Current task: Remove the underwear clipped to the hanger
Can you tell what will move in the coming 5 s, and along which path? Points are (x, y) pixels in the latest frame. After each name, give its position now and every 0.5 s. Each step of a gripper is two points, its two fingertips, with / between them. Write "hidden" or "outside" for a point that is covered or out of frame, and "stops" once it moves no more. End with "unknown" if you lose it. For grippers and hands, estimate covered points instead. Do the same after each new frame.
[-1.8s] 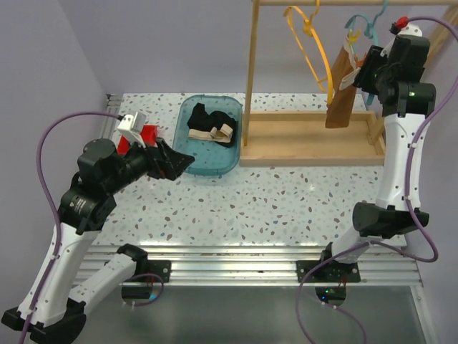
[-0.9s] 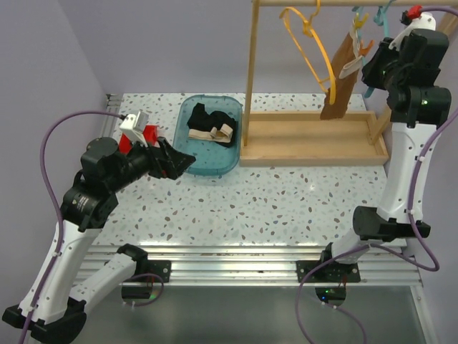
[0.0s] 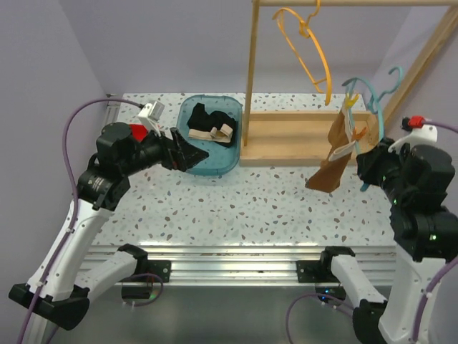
teal hanger: (367, 123) (319, 183) (316, 188) (324, 185) (331, 182) (334, 178) (333, 179) (336, 175) (333, 178) stops
brown underwear: (335, 152) (296, 213) (290, 216) (296, 212) (312, 205) (315, 200) stops
orange clothespin: (359, 134) (312, 197) (306, 201) (316, 197) (316, 198) (319, 194) (319, 194) (325, 191) (323, 193) (319, 196) (308, 194)
yellow clothespin: (350, 101) (292, 165) (281, 169) (301, 164) (307, 163) (309, 159) (308, 159) (313, 155) (310, 158) (305, 159) (305, 159)
robot's left gripper: (190, 148)/(207, 152) (239, 184)/(254, 189) (283, 187)/(305, 189) (298, 186)/(321, 187) (294, 193)/(314, 194) (281, 197)/(304, 195) (309, 205)/(326, 195) (324, 203)/(325, 203) (311, 215)/(318, 206) (315, 211)/(324, 196) (326, 206)/(329, 202)
robot's right gripper: (361, 155)/(363, 155) (321, 216)/(323, 216) (316, 220)/(318, 220) (324, 215)/(326, 215) (331, 213)/(333, 213) stops

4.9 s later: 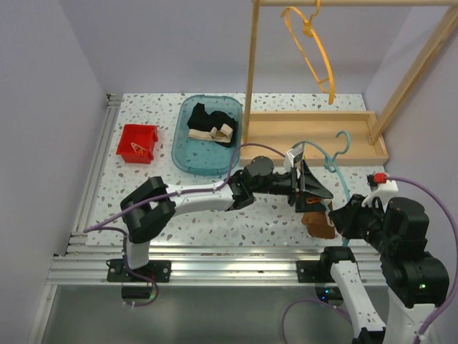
teal hanger: (331, 179) (336, 178) (339, 176) (339, 175) (338, 175) (336, 177) (323, 182) (318, 186) (319, 187) (324, 187) (339, 183)
brown underwear: (316, 202) (314, 202) (311, 201) (309, 202) (307, 202) (305, 200) (298, 200) (294, 201) (293, 203) (292, 204) (290, 205)
orange clothespin: (314, 200) (290, 177) (251, 151) (160, 121) (145, 135) (144, 145) stops
yellow clothespin: (303, 159) (313, 160) (319, 159) (317, 159) (315, 159) (310, 159) (292, 166) (284, 173) (285, 174) (263, 167) (175, 140)
robot's left gripper: (325, 208)/(332, 197) (319, 210)/(320, 209) (248, 153)/(249, 153) (165, 131)/(166, 130) (139, 136)/(144, 131) (135, 144)/(152, 128) (218, 154)/(233, 146) (272, 179)/(286, 168) (289, 179)/(294, 174) (283, 177)/(285, 176) (165, 128)/(167, 126)
robot's right gripper: (331, 212)/(333, 212) (336, 209)/(338, 210) (341, 207)/(343, 207) (341, 206)/(343, 207) (340, 206)/(342, 207) (340, 207)/(342, 207) (325, 214)/(327, 214) (322, 220)/(324, 219) (322, 221)/(324, 221) (334, 218)/(336, 218) (343, 216)/(345, 216)

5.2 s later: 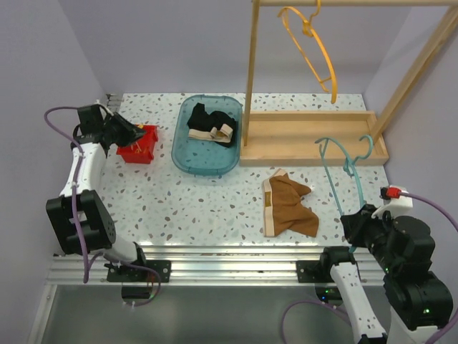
teal hanger: (346, 182) (360, 169) (367, 133) (368, 65) (348, 48) (335, 46) (336, 49) (337, 50) (341, 48) (346, 50) (347, 50)
brown underwear: (289, 206) (289, 206) (289, 206) (289, 206) (289, 206) (289, 206) (289, 206) (289, 206) (294, 211) (280, 202) (200, 140)
yellow clothespin: (139, 128) (132, 140) (139, 142) hidden hidden hidden hidden (142, 143) stops
orange hanger: (312, 49) (305, 50) (305, 50) (311, 49) (310, 49) (306, 51) (303, 50) (299, 49) (298, 47) (298, 48) (302, 50)
robot's left gripper: (143, 134)/(145, 132) (128, 145)/(139, 130) (132, 145)/(143, 127) (164, 148)/(169, 136) (175, 148)/(179, 140) (182, 146)/(183, 140) (235, 157)/(244, 158) (266, 193)/(288, 202) (279, 194)/(300, 203) (275, 201)/(275, 201) (186, 132)/(186, 132)
robot's right gripper: (344, 215)/(346, 216) (355, 211)/(358, 211) (367, 185)/(369, 186) (359, 99)/(361, 100) (338, 73)/(341, 74) (330, 78)/(341, 81) (351, 118)/(384, 130) (337, 200)/(365, 210) (333, 207)/(360, 216) (329, 207)/(357, 215) (322, 210)/(347, 217)

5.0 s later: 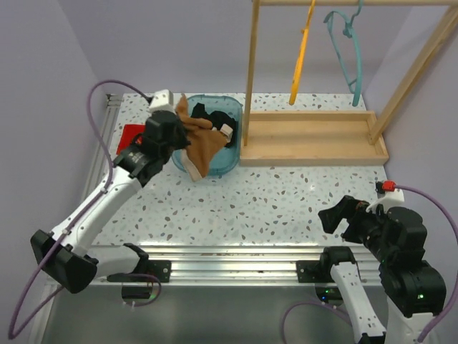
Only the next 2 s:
brown underwear: (200, 140) (163, 125) (208, 123) (215, 140) (215, 140)
robot's left gripper: (185, 132)/(185, 132) (154, 108)/(154, 108) (197, 109)/(202, 108) (191, 112)/(207, 104) (191, 110)/(196, 105)
robot's right gripper: (321, 210)/(347, 217) (319, 210)/(345, 216) (320, 209)/(346, 216) (322, 208)/(348, 215) (319, 195)/(341, 194)

